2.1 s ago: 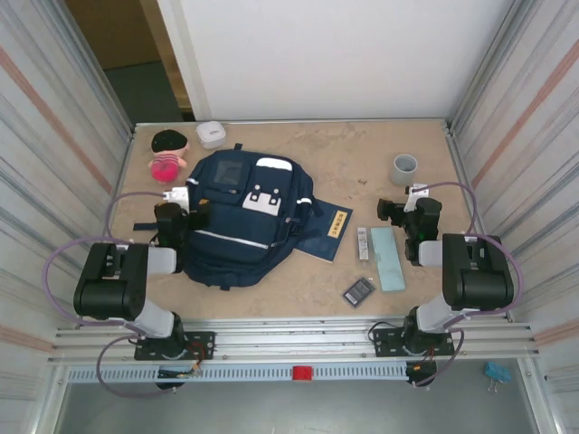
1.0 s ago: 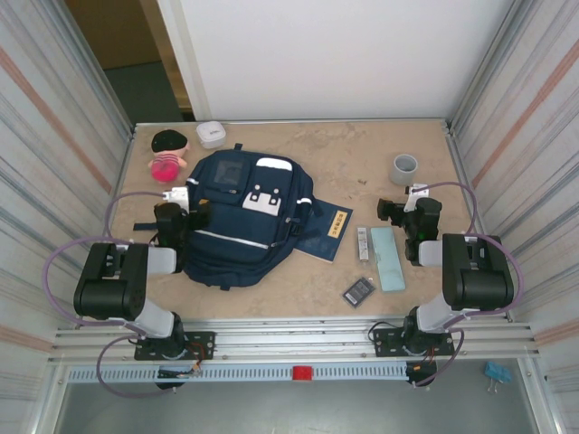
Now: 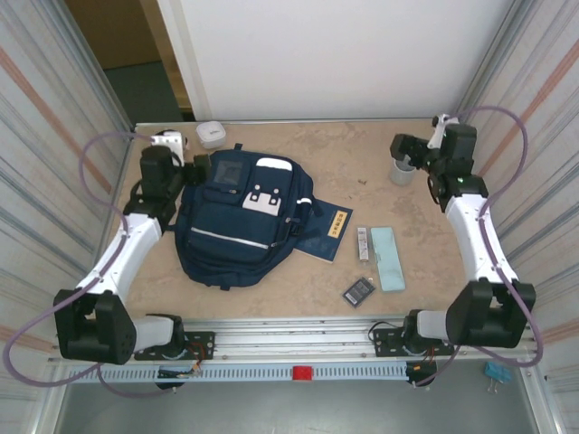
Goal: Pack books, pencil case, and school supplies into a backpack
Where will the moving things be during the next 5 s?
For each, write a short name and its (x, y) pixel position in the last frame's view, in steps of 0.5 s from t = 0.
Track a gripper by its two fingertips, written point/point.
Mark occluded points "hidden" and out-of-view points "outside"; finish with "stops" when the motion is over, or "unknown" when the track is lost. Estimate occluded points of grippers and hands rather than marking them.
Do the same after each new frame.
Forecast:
navy blue backpack: (245, 217) (245, 217) (248, 216) (252, 217) (256, 217) (260, 218) (257, 219) (255, 221) (254, 226) stops
blue book with yellow label: (322, 230) (322, 230) (322, 230) (327, 229) (332, 228) (337, 227) stops
robot's left gripper: (171, 157)/(199, 156) (195, 224)/(210, 217) (208, 230)/(219, 224) (224, 226)/(252, 224) (266, 225)/(274, 253) (276, 223)/(281, 252) (280, 235)/(280, 236) (261, 224)/(261, 225) (258, 224)/(258, 225) (255, 221)/(255, 222) (250, 220)/(250, 221)
robot's right gripper: (399, 141)/(430, 149) (298, 221)/(319, 229) (295, 213)/(312, 224) (326, 205)/(345, 217) (331, 208)/(351, 215) (330, 210)/(350, 217) (329, 211)/(348, 214) (330, 217)/(345, 209) (325, 227)/(336, 217) (323, 233)/(334, 222) (318, 239)/(326, 228)

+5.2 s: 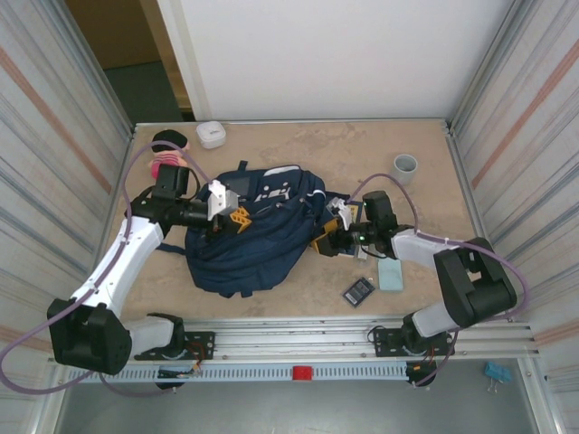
navy blue backpack: (252, 229) (253, 229) (253, 224) (254, 217) stops
robot's left gripper: (250, 220)/(250, 221) (250, 219)/(250, 220) (250, 212)/(250, 213) (255, 203)/(256, 204) (264, 200)/(264, 201) (262, 202)/(262, 203) (264, 206)/(264, 207) (251, 204)/(266, 218) (266, 246)/(286, 248) (272, 248)/(288, 245) (275, 248)/(277, 247)
robot's right gripper: (312, 242)/(320, 230) (311, 229)/(313, 225) (315, 230)/(315, 229) (302, 237)/(302, 237) (282, 241)/(283, 241) (308, 213)/(320, 224) (295, 214)/(299, 224) (293, 217)/(293, 218) (286, 214)/(286, 215) stops

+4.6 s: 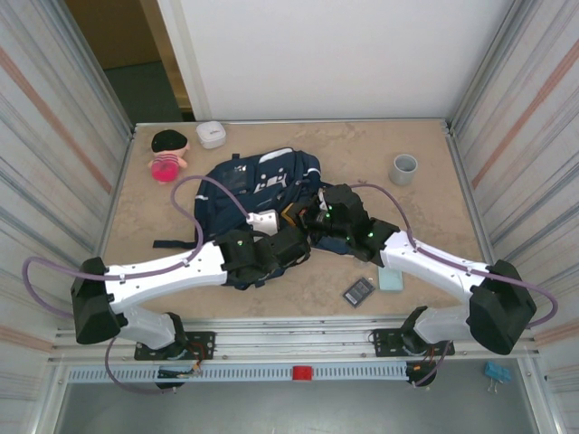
navy blue backpack: (256, 214) (256, 215) (264, 215) (272, 215) (279, 216) (281, 216) (283, 214) (291, 215) (295, 223) (297, 226) (298, 227)
robot's left gripper: (272, 248)/(287, 244) (275, 248)/(275, 248) (255, 249)/(255, 249) (257, 252)/(258, 252) (278, 257)/(278, 257) (283, 259)/(283, 259) (270, 252)/(271, 252) (234, 239)/(234, 239) (227, 227)/(228, 227) (223, 203)/(245, 210) (289, 216)/(295, 242)
robot's right gripper: (283, 213)/(284, 213) (285, 217)/(285, 217) (300, 207)/(301, 208) (313, 203)/(314, 204) (315, 215)/(332, 200) (296, 256)/(300, 231) (302, 248)/(302, 247) (316, 240)/(316, 240) (317, 243)/(317, 243) (316, 243)/(316, 242) (312, 240)/(312, 240)

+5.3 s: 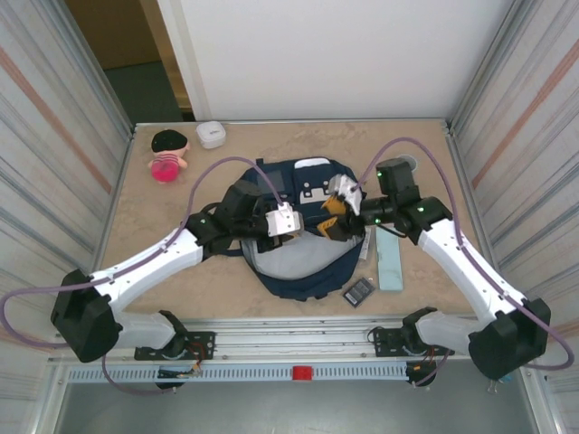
navy blue backpack: (299, 227) (275, 232) (239, 237) stops
robot's left gripper: (295, 227)/(295, 227) (255, 233)/(255, 234) (210, 248)/(213, 255) (233, 217)/(252, 238) (284, 209)/(301, 215) (307, 218)/(324, 221) (314, 222)/(331, 224) (316, 224)/(331, 223) (319, 221)/(333, 218) (324, 216)/(336, 212) (312, 226)/(326, 222)
robot's right gripper: (319, 226)/(323, 209) (321, 215)/(340, 226) (279, 222)/(297, 232) (317, 198)/(334, 210) (336, 231)/(351, 241) (345, 230)/(359, 238) (346, 234)/(357, 239) (348, 236)/(356, 239) (348, 237)/(356, 241) stops

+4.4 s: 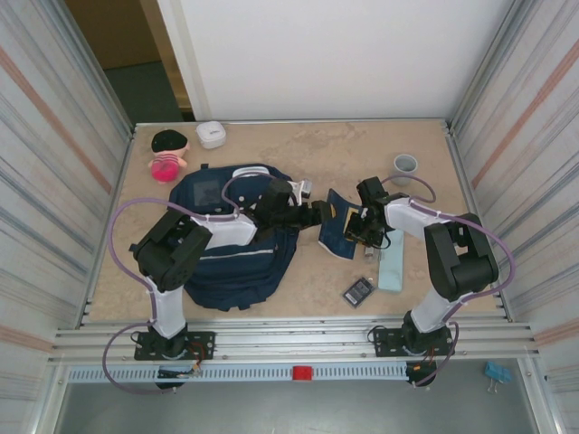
blue book with yellow label: (341, 225) (334, 229) (329, 230) (330, 229) (330, 228) (332, 193) (345, 180) (341, 199) (314, 232) (302, 242) (299, 241)
robot's left gripper: (324, 216)/(336, 212) (315, 223)/(328, 219) (303, 231)/(321, 230) (303, 231)/(322, 233) (316, 232)/(321, 232) (317, 202)/(319, 202) (322, 187)/(323, 189) (275, 171)/(286, 183) (265, 197)/(270, 233) (278, 213)/(278, 247) (281, 221)/(280, 251)
robot's right gripper: (348, 238)/(355, 242) (346, 239)/(353, 242) (344, 241)/(349, 243) (343, 241)/(348, 243) (342, 241)/(348, 244) (351, 193)/(370, 200) (349, 186)/(352, 186) (360, 194)/(361, 193) (331, 238)/(331, 235) (314, 241)/(314, 238) (312, 229)/(312, 226)

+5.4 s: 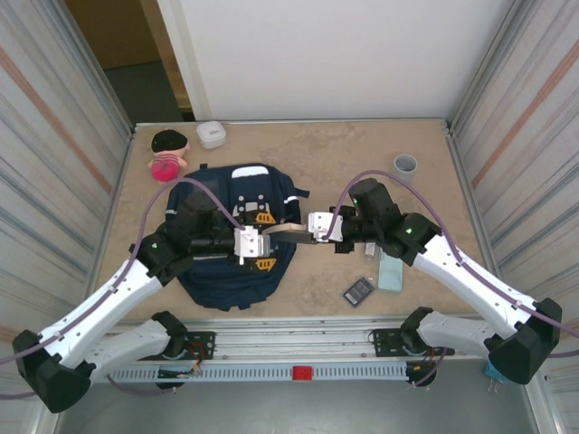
navy blue backpack: (234, 235) (234, 235) (234, 235) (234, 235) (234, 235) (236, 232) (238, 229) (259, 227) stops
blue book with yellow label: (295, 233) (299, 231) (302, 215) (312, 198) (332, 182) (340, 181) (346, 183) (352, 205) (321, 239) (289, 234) hidden
robot's left gripper: (273, 222)/(274, 256) (283, 227)/(283, 231) (282, 206)/(282, 210) (270, 184)/(279, 209) (241, 236)/(248, 264) (246, 242)/(251, 270) (252, 244)/(252, 244) (275, 200)/(275, 200) (274, 185)/(274, 186) (273, 181)/(273, 181) (272, 180)/(273, 180)
robot's right gripper: (312, 231)/(312, 228) (313, 232)/(315, 213) (326, 216)/(331, 193) (344, 188)/(344, 186) (354, 180)/(355, 180) (355, 182)/(356, 182) (360, 185)/(361, 184) (375, 205)/(376, 207) (338, 243)/(339, 245) (294, 224)/(295, 226) (276, 204)/(278, 206)

